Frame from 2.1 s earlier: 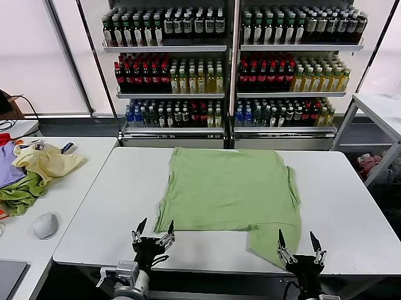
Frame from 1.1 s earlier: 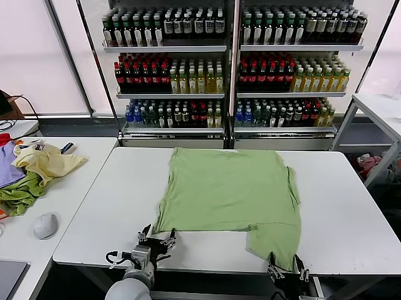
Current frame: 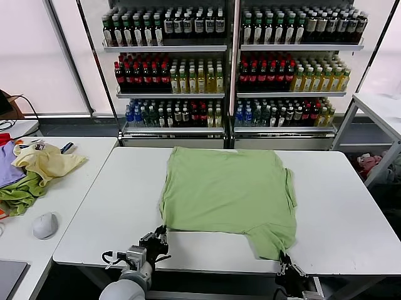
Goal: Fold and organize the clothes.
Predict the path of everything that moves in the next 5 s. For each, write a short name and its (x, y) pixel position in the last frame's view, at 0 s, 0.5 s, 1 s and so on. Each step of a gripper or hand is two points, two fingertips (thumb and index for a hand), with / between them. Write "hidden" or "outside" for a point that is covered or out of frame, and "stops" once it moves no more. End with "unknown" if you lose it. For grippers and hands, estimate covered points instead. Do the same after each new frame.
light green polo shirt: (232, 195) (231, 189) (231, 182) (230, 179) (230, 178) (230, 178) (230, 178) (230, 179) (233, 186) (236, 198) (236, 209)
left gripper: (163, 225)/(166, 226) (164, 209)/(167, 209) (167, 197)/(170, 197) (169, 187)/(173, 188) (169, 181)/(177, 184) (162, 183)/(179, 189) (165, 188)/(180, 192) (171, 192)/(177, 193) (173, 202)/(176, 203) (172, 218)/(176, 219) (164, 228)/(173, 230)
right gripper: (281, 251)/(284, 252) (290, 225)/(294, 226) (296, 202)/(300, 202) (294, 187)/(298, 187) (288, 186)/(293, 184) (282, 191)/(301, 191) (279, 203)/(301, 202) (285, 205)/(293, 204) (292, 210)/(296, 211) (298, 221)/(303, 223) (299, 228)/(311, 230)
human hand: outside outside outside (400, 109)/(387, 126) (400, 110)/(385, 124) (400, 114)/(384, 131) (400, 114)/(383, 137) (399, 119)/(385, 140) outside outside outside

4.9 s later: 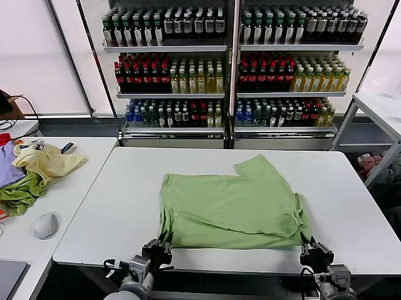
light green polo shirt: (236, 209) (236, 209) (236, 209) (236, 209) (234, 209) (232, 209) (230, 208) (230, 209) (231, 213) (231, 217) (231, 220)
left gripper: (165, 232)/(172, 234) (159, 212)/(175, 216) (155, 193)/(178, 197) (160, 174)/(182, 178) (169, 175)/(181, 177) (175, 177)/(179, 178) (171, 178)/(174, 179) (167, 180)/(170, 181) (166, 187)/(170, 188) (165, 199)/(169, 200) (160, 206)/(171, 208)
right gripper: (301, 233)/(311, 236) (290, 205)/(308, 206) (277, 179)/(302, 178) (262, 161)/(283, 159) (260, 159)/(271, 159) (259, 164)/(264, 163) (263, 166)/(266, 164) (268, 166)/(271, 165) (275, 172)/(278, 172) (282, 186)/(288, 185) (282, 197)/(296, 195)
human hand: outside outside (396, 99)/(377, 122) (380, 99)/(366, 121) (377, 105)/(365, 127) (377, 111)/(367, 134) (381, 109)/(371, 131) (397, 99)/(384, 123) (399, 115)/(389, 137) (400, 126)/(392, 143) (400, 134)/(391, 150)

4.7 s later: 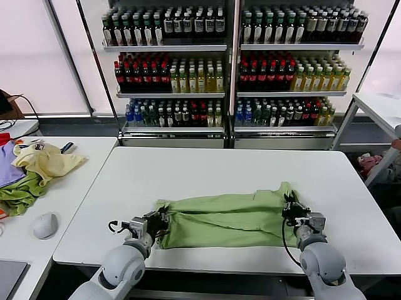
light green polo shirt: (231, 219) (231, 220) (231, 220) (223, 219) (195, 215) (169, 209) (184, 210) (193, 212) stops
left gripper: (165, 206)/(169, 207) (156, 206)/(173, 209) (155, 209)/(172, 211) (152, 211)/(160, 211) (127, 200)/(131, 201) (119, 178)/(123, 179) (177, 179)/(180, 180) (204, 184)/(211, 186) (192, 187)/(208, 189) (159, 192)/(179, 193) (155, 199)/(169, 201)
right gripper: (285, 194)/(292, 191) (280, 199)/(298, 198) (276, 201)/(300, 201) (274, 199)/(298, 199) (272, 194)/(297, 194) (271, 192)/(297, 192) stops
human hand: (400, 128)/(392, 144) (400, 138)/(391, 153) (397, 141)/(386, 159) (388, 128)/(373, 152) (374, 97)/(352, 122) outside outside outside outside (391, 124)/(374, 142) (385, 127)/(378, 150)

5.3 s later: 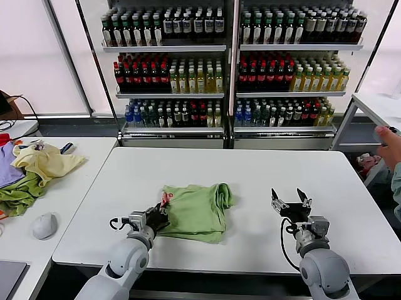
light green polo shirt: (194, 212) (162, 202) (130, 192) (135, 190) (166, 194) (190, 197) (190, 197) (191, 196) (191, 196) (218, 191) (240, 188)
left gripper: (160, 202)/(166, 205) (138, 183)/(143, 185) (116, 164)/(120, 165) (135, 160)/(141, 161) (181, 167)/(191, 168) (212, 172)/(227, 172) (183, 169)/(205, 171) (168, 179)/(192, 181) (154, 189)/(179, 192) (157, 190)/(181, 193) (159, 192)/(184, 195)
right gripper: (272, 188)/(297, 188) (270, 186)/(295, 186) (269, 184)/(294, 184) (268, 183)/(294, 183) (269, 182)/(294, 182) (264, 182)/(290, 182) (242, 184)/(264, 184) (229, 188)/(245, 188) (216, 192)/(225, 192) (246, 184)/(256, 183) (273, 179)/(286, 177)

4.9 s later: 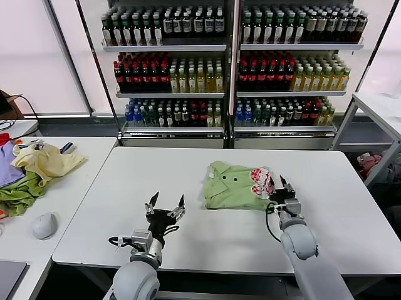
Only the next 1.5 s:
right gripper: (271, 178)/(281, 176) (283, 184)/(308, 183) (285, 196)/(314, 196) (288, 196)/(318, 196)

